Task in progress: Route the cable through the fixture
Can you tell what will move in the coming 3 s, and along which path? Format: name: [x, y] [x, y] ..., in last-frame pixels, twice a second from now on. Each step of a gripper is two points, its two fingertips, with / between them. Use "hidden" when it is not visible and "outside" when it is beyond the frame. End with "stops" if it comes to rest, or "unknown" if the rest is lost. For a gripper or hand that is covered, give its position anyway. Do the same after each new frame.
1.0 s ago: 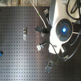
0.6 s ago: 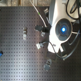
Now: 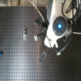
white cable with colored bands: [49, 31] [48, 30] [46, 30] [45, 30] [45, 30] [45, 30] [44, 29]
robot's right gripper: [51, 32]/[51, 32] [47, 30]/[47, 29] [44, 30]/[44, 29] [42, 30]/[43, 29] [42, 30]/[42, 29] [41, 29]/[41, 28] [40, 28]/[40, 28]

